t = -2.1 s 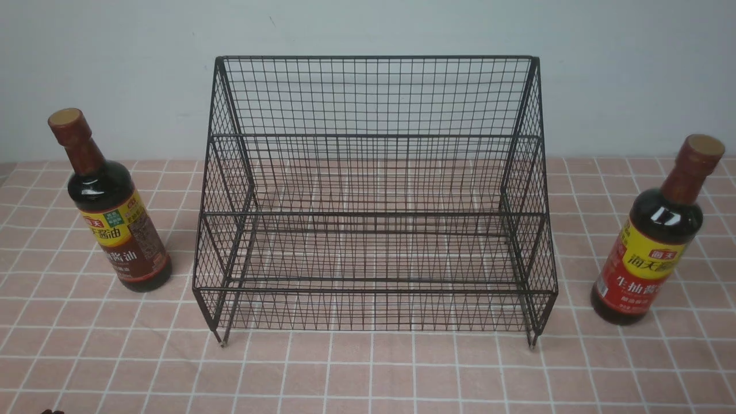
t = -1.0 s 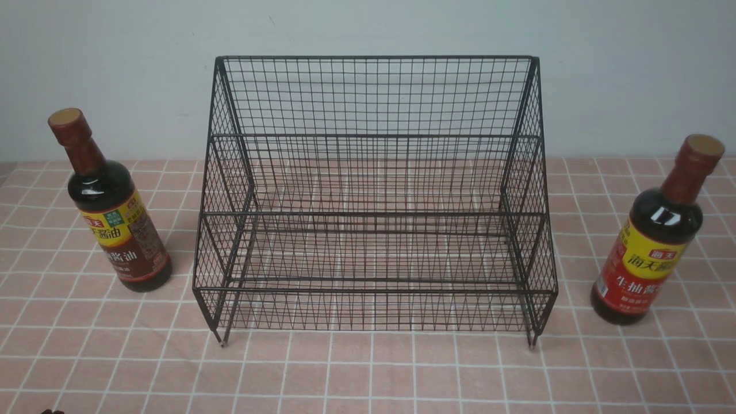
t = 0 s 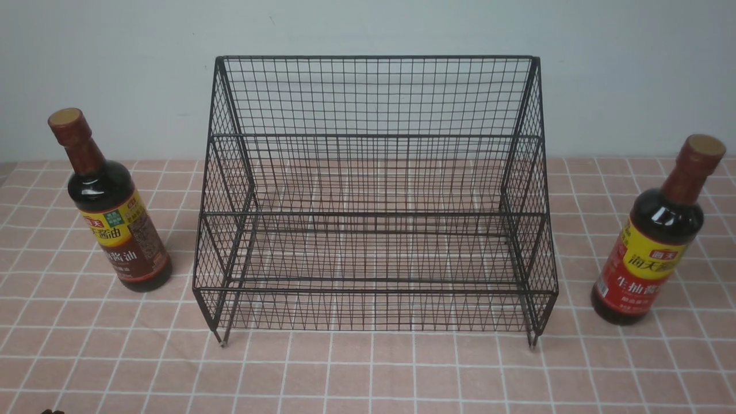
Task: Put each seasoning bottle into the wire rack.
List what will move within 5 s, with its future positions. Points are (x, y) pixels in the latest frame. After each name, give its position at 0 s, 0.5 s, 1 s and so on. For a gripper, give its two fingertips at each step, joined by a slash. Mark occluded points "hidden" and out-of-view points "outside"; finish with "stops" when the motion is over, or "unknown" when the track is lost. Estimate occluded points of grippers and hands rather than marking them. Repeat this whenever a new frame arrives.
soy sauce bottle with red label: (653, 239) (653, 239) (653, 239) (612, 200) (561, 152) (509, 103) (509, 105) (493, 148) (480, 181) (470, 185) (470, 185)
robot's right gripper: outside (699, 99)/outside (668, 144)/(721, 140) (679, 139)/(712, 133) outside outside outside (468, 44)/(490, 37) (460, 71)/(491, 59) outside outside

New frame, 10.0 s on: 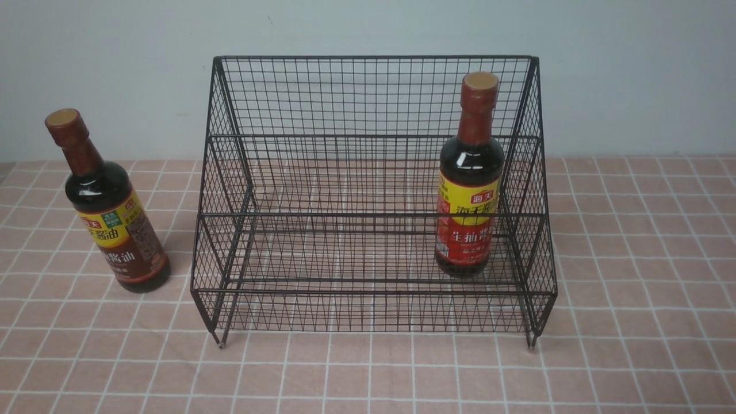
soy sauce bottle with brown label: (113, 210) (113, 210) (113, 210) (113, 210) (112, 209) (112, 207) (56, 66) (159, 30) (251, 31) (260, 48) (279, 92)
robot's left gripper: outside outside outside outside/(26, 32) (16, 96)/(73, 83) (51, 106)/(80, 100) outside outside outside outside outside

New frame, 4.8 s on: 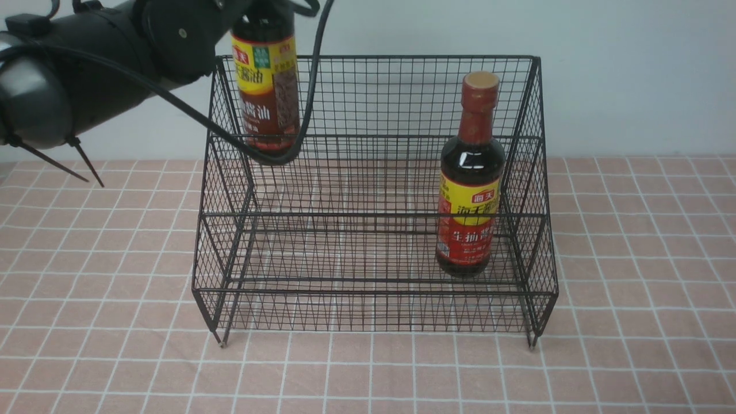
soy sauce bottle with brown label: (266, 67) (299, 131) (307, 139) stops

